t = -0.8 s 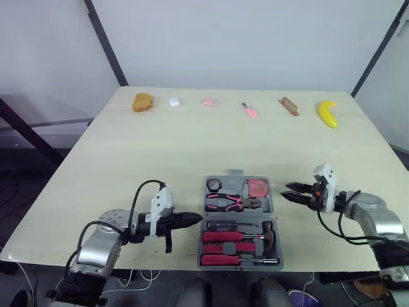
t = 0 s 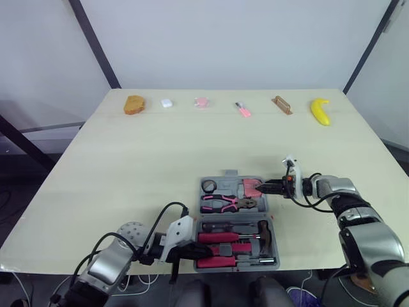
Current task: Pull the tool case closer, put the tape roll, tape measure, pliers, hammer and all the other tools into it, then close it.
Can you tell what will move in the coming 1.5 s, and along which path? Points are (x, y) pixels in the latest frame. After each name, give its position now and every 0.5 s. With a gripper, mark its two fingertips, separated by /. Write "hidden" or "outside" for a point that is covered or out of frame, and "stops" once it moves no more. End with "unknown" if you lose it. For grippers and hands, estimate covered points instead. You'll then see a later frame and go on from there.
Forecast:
grey tool case: (236, 224) (235, 224) (234, 226) (236, 242)
left gripper: (213, 252)/(212, 254) (211, 252)/(209, 255) (204, 253)/(203, 256) (162, 212)/(170, 231)
right gripper: (256, 187)/(256, 189) (252, 188)/(252, 189) (258, 189)/(259, 191) (283, 201)/(280, 222)

